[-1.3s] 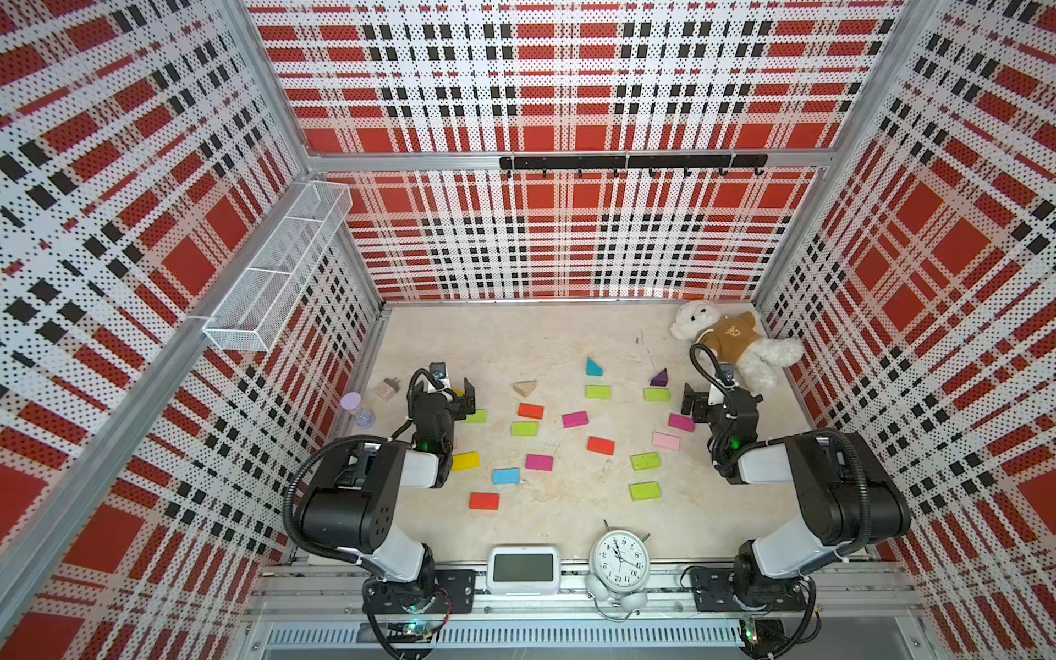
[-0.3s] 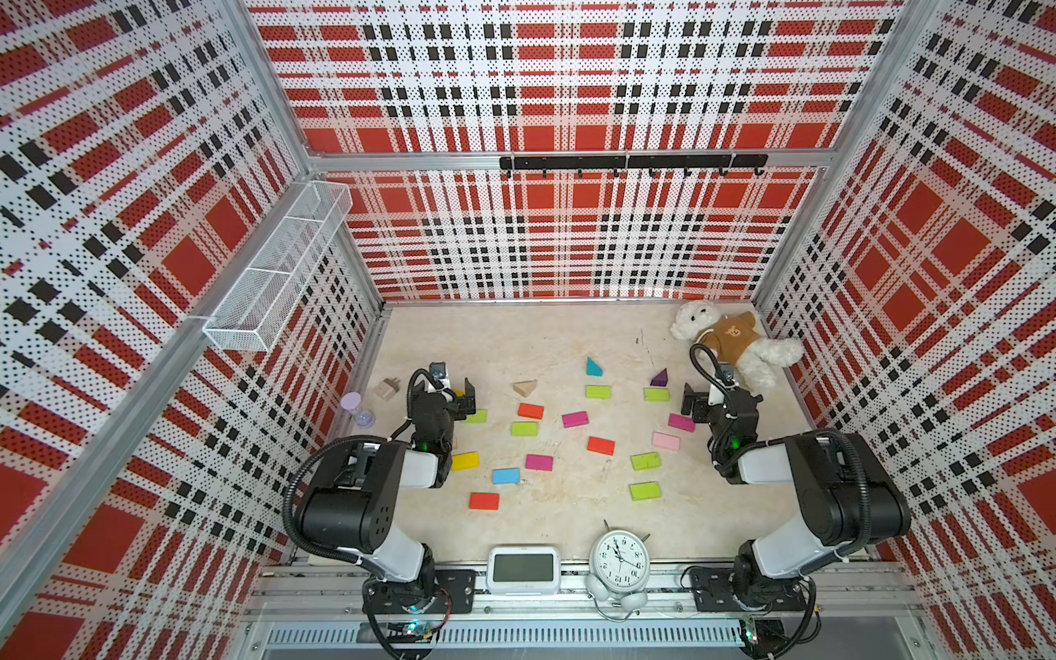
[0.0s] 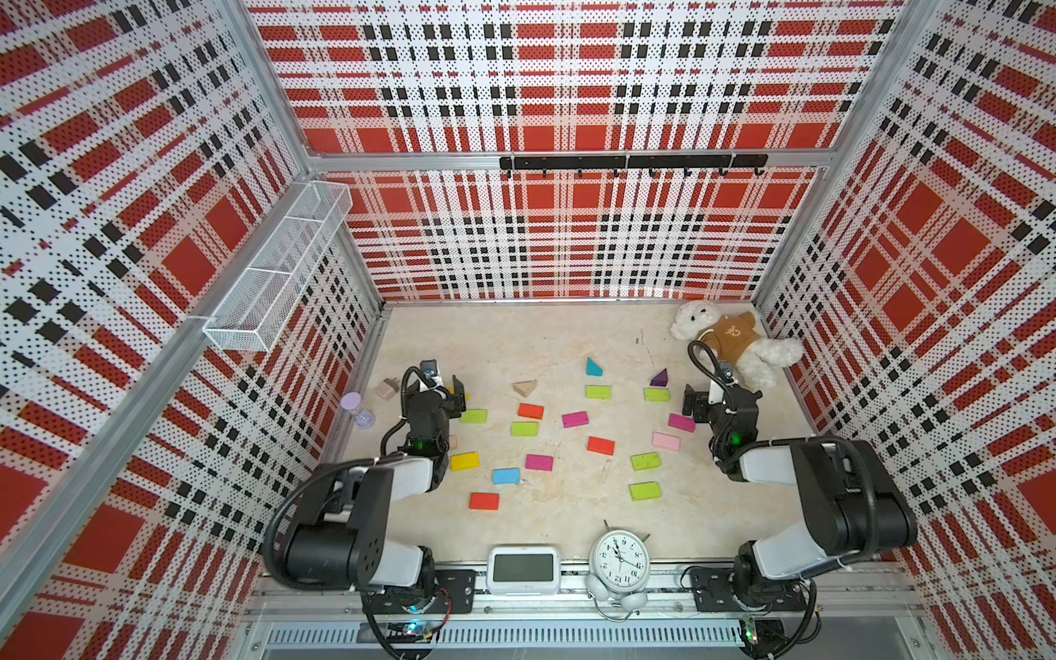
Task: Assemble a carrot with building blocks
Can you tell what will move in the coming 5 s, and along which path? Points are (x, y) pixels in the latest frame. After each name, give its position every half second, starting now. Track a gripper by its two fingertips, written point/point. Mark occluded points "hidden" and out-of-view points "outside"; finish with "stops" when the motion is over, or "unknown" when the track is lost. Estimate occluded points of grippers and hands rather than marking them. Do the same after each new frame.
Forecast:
robot's left gripper: (419, 382)/(453, 378) (439, 382)/(476, 375) (450, 417)/(480, 413) (459, 411)/(488, 408) (460, 417)/(488, 414) (463, 413)/(488, 411) (464, 411)/(497, 408) (439, 390)/(474, 377) (401, 422)/(431, 395) (410, 419)/(437, 393) (412, 419)/(439, 393)
robot's right gripper: (687, 386)/(726, 385) (643, 339)/(675, 335) (600, 373)/(626, 369) (593, 372)/(618, 369) (590, 375)/(615, 373) (588, 377)/(612, 374) (577, 382)/(601, 378) (545, 396)/(576, 392) (518, 409)/(551, 407) (519, 412)/(547, 411) (517, 411)/(542, 409)

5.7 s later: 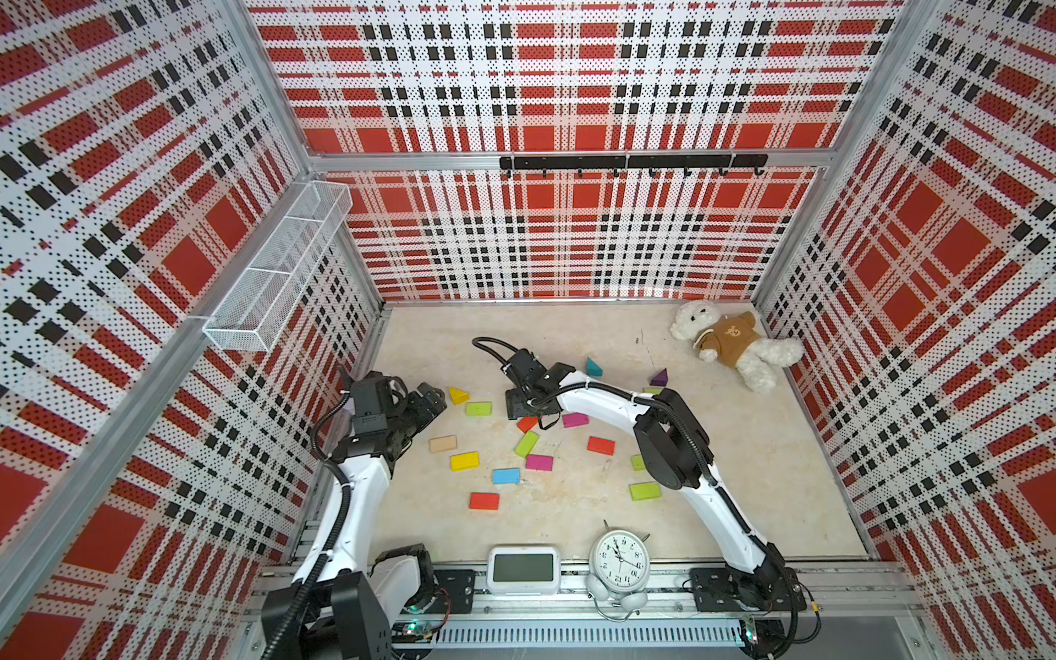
red rectangular block: (528, 421) (528, 421) hidden hidden hidden hidden hidden hidden (503, 413) stops
robot's right gripper: (511, 409)/(539, 405) (521, 410)/(546, 396) (522, 430)/(545, 411) (518, 433)/(538, 414) (516, 425)/(531, 412) (504, 415)/(521, 404) (498, 411)/(516, 402) (493, 413)/(517, 405) (496, 415)/(516, 410) stops

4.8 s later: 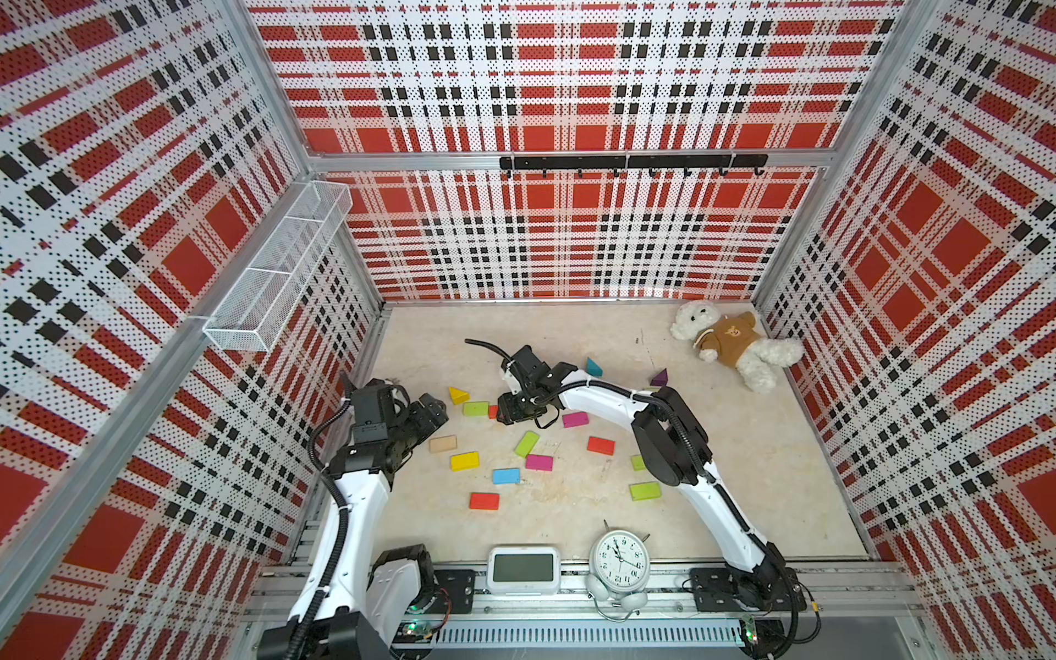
robot's left gripper: (416, 429)/(443, 405) (419, 429)/(446, 407) (423, 430)/(451, 409) (423, 429)/(448, 410) (419, 429)/(444, 408) (420, 429)/(445, 408) (420, 427)/(445, 407) (421, 427)/(445, 407) (421, 427)/(446, 407) (425, 414)/(454, 395) (442, 402)/(467, 391)
robot's right gripper: (496, 419)/(513, 415) (494, 420)/(511, 416) (497, 413)/(514, 408) (502, 426)/(516, 421) (489, 434)/(503, 430) (483, 429)/(496, 425) (483, 425)/(497, 422) (482, 423)/(496, 419) (485, 426)/(501, 422) (509, 392)/(528, 387) (526, 404)/(544, 401)

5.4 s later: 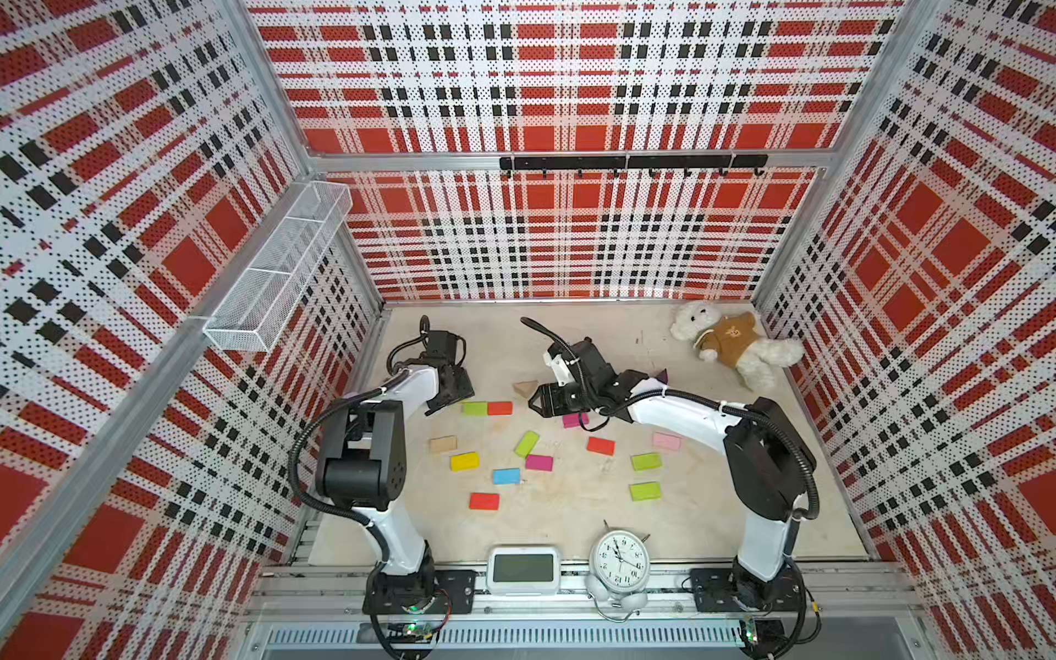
robot's left gripper: (444, 399)/(466, 391) (450, 397)/(467, 391) (452, 397)/(468, 392) (452, 397)/(469, 391) (453, 399)/(469, 394) (446, 387)/(463, 380) (428, 397)/(439, 389) (434, 401)/(444, 393) (439, 399)/(449, 392) stops
robot's right gripper: (529, 404)/(548, 402) (529, 403)/(546, 401) (528, 404)/(546, 402) (527, 404)/(544, 403) (526, 403)/(543, 402) (522, 401)/(537, 399) (484, 377)/(491, 377) (475, 377)/(478, 377) (469, 379)/(472, 379) (468, 387)/(472, 387) (466, 389)/(470, 389)

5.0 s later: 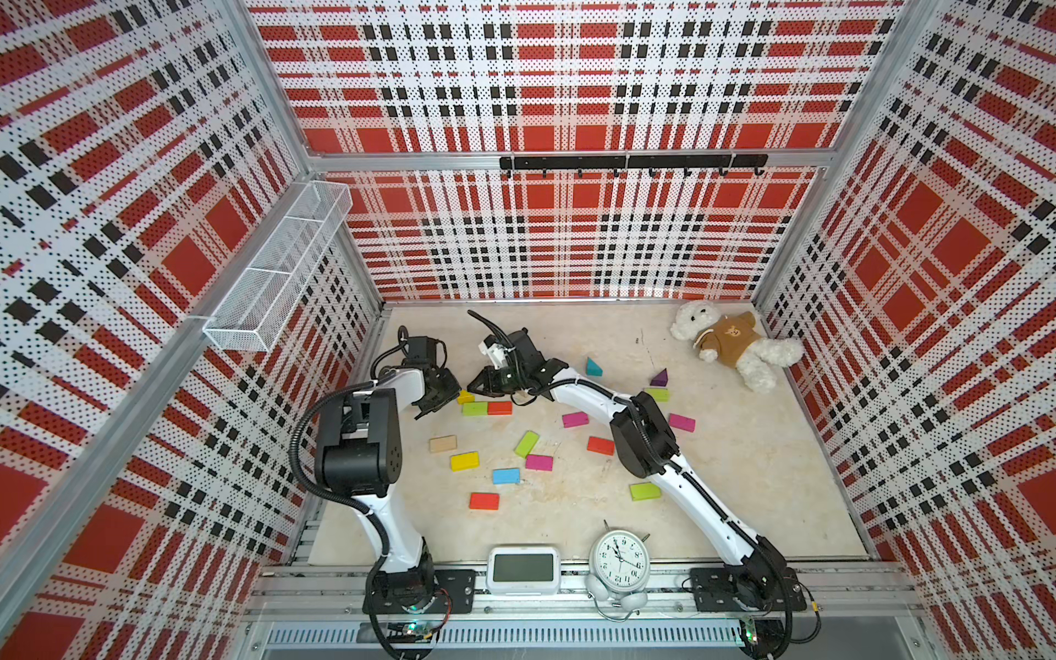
robot's left gripper: (445, 400)/(454, 393) (444, 400)/(454, 393) (445, 400)/(455, 393) (446, 400)/(456, 393) (445, 399)/(455, 392) (430, 375)/(443, 366) (437, 385)/(450, 375) stops
robot's right gripper: (466, 389)/(470, 389) (467, 394)/(470, 394) (466, 395)/(469, 395) (467, 395)/(470, 396) (472, 376)/(480, 376) (515, 362)/(535, 364) (515, 383)/(536, 385) (509, 383)/(529, 385) (508, 387)/(527, 389) stops

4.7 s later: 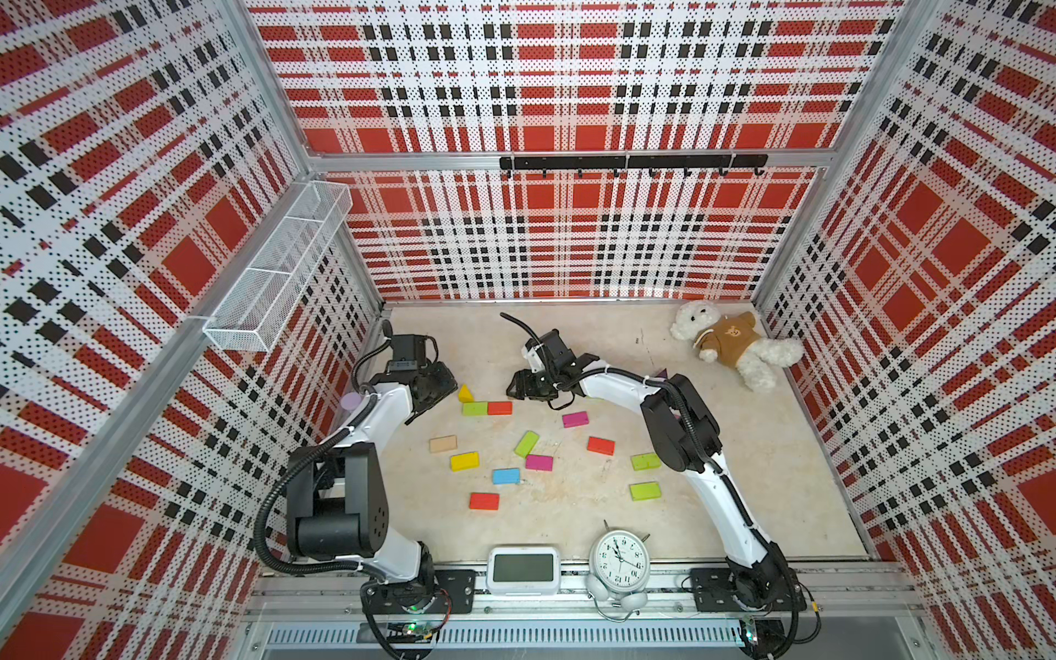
robot's left gripper: (441, 391)/(454, 381) (442, 391)/(455, 381) (442, 391)/(455, 381) (443, 391)/(456, 381) (444, 392)/(457, 382) (444, 392)/(458, 383) (445, 392)/(458, 383) (446, 392)/(459, 383) (446, 392)/(459, 383) (425, 403)/(450, 387) (424, 434)/(454, 423)
robot's right gripper: (506, 393)/(523, 395) (505, 395)/(521, 396) (503, 395)/(520, 396) (500, 386)/(519, 387) (498, 383)/(517, 383) (499, 385)/(518, 386) (500, 388)/(519, 389) (498, 390)/(517, 391) (499, 392)/(518, 393) (509, 370)/(529, 371) (528, 377)/(545, 380)

